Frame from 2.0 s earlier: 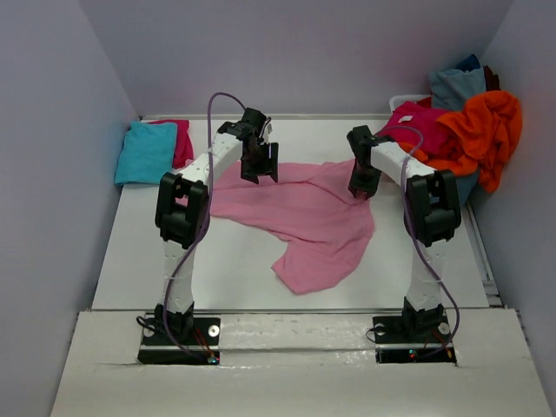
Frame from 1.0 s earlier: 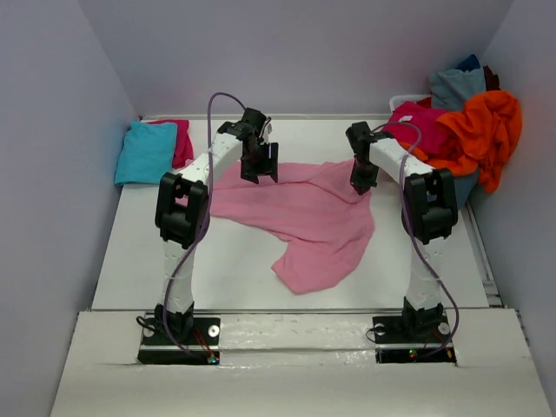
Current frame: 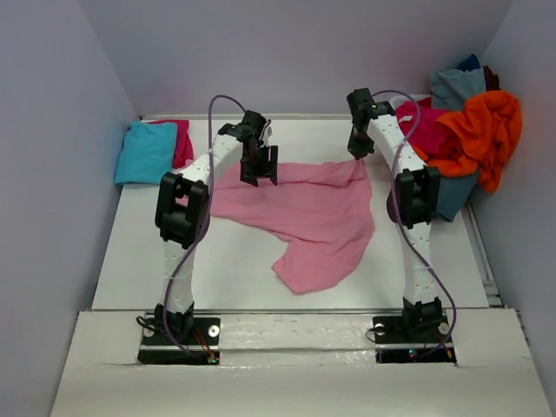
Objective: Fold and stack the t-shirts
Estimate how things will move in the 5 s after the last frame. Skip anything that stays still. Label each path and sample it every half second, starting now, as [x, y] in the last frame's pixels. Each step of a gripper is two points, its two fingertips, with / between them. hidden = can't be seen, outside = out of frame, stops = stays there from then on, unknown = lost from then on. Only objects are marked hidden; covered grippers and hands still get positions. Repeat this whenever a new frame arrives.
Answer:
robot's right gripper: [360, 157]/[360, 157] [366, 146]/[366, 146] [356, 149]/[367, 152] [351, 164]/[362, 167] [335, 175]/[346, 178] [339, 178]/[344, 179] [340, 172]/[341, 172] [340, 172]/[342, 173] [340, 172]/[341, 172] [342, 161]/[343, 161] [333, 177]/[334, 177]

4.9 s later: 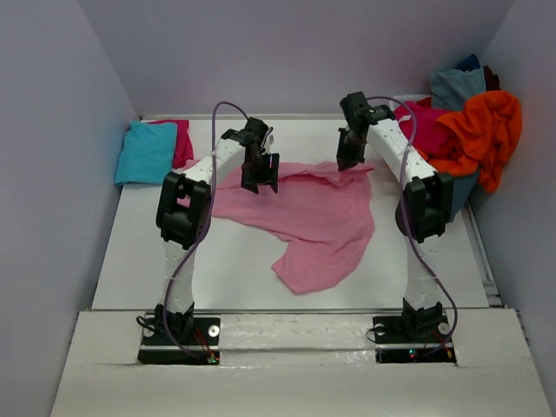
robot's right gripper: [340, 169]/[340, 169] [318, 186]/[331, 187] [324, 204]/[336, 205] [317, 209]/[328, 209] [313, 207]/[323, 208] [315, 193]/[324, 194] [319, 192]/[327, 193] [320, 190]/[329, 191] [321, 190]/[328, 190] [321, 198]/[326, 198] [319, 201]/[320, 201]

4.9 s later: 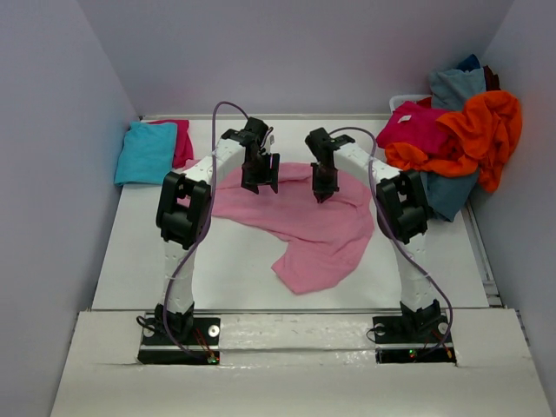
robot's right gripper: [320, 201]/[321, 201] [312, 177]/[313, 177] [311, 192]/[323, 192] [322, 201]/[337, 202] [323, 210]/[334, 211] [322, 200]/[332, 200] [327, 199]/[331, 199] [333, 199]/[333, 199] [339, 193]/[339, 193] [345, 190]/[345, 190] [355, 176]/[355, 176]

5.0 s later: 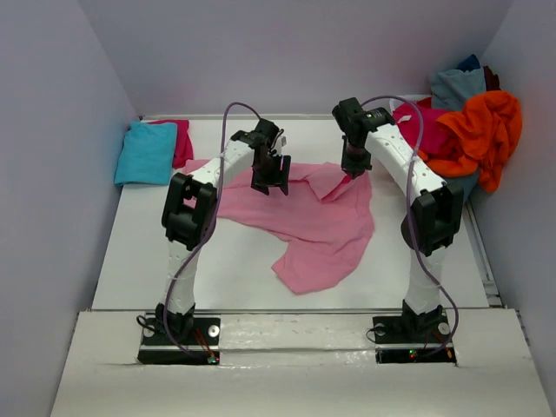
robot's left gripper: [270, 194]/[288, 194] [270, 194]/[288, 194] [267, 195]/[285, 195] [230, 178]/[248, 172] [215, 171]/[232, 164] [212, 176]/[227, 167] [210, 180]/[225, 171] [209, 180]/[224, 170] [204, 179]/[219, 169] [202, 178]/[216, 167] [200, 175]/[214, 165]
robot's right gripper: [355, 176]/[355, 176] [355, 198]/[362, 198] [347, 199]/[360, 200] [329, 180]/[342, 181] [325, 189]/[337, 191] [325, 194]/[337, 197] [325, 197]/[336, 199] [325, 197]/[336, 200] [331, 200]/[342, 203] [337, 201]/[348, 204] [342, 192]/[353, 195]

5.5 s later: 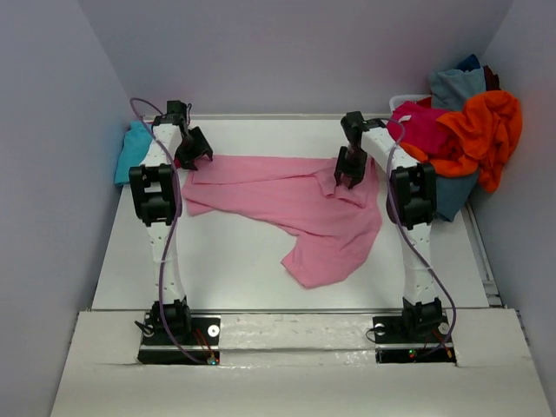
robot's left gripper: [196, 169]/[211, 160] [199, 165]/[214, 157] [199, 150]/[216, 142] [200, 174]/[217, 165] [203, 203]/[221, 194] [204, 207]/[220, 196] [198, 206]/[214, 195] stops
robot's right gripper: [340, 184]/[351, 187] [345, 175]/[356, 178] [340, 173]/[352, 177] [335, 186]/[348, 189] [318, 223]/[331, 225] [304, 242]/[317, 242] [284, 261]/[297, 259] [279, 260]/[291, 258] [277, 256]/[289, 255] [281, 255]/[293, 254] [277, 259]/[289, 258]

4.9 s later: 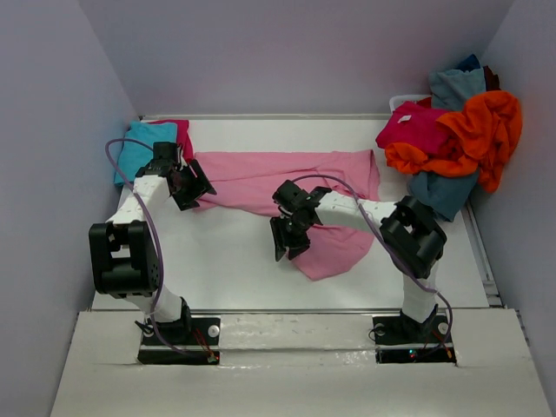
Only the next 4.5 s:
robot's left gripper: [199, 204]/[215, 192] [199, 204]/[215, 193] [199, 205]/[215, 194] [198, 205]/[214, 194] [186, 207]/[200, 194] [195, 216]/[207, 203] [188, 210]/[200, 196] [186, 213]/[197, 200] [191, 211]/[197, 203] [196, 208]/[196, 208]
robot's right gripper: [276, 260]/[288, 259] [290, 249]/[303, 247] [294, 254]/[306, 251] [293, 259]/[304, 257] stops

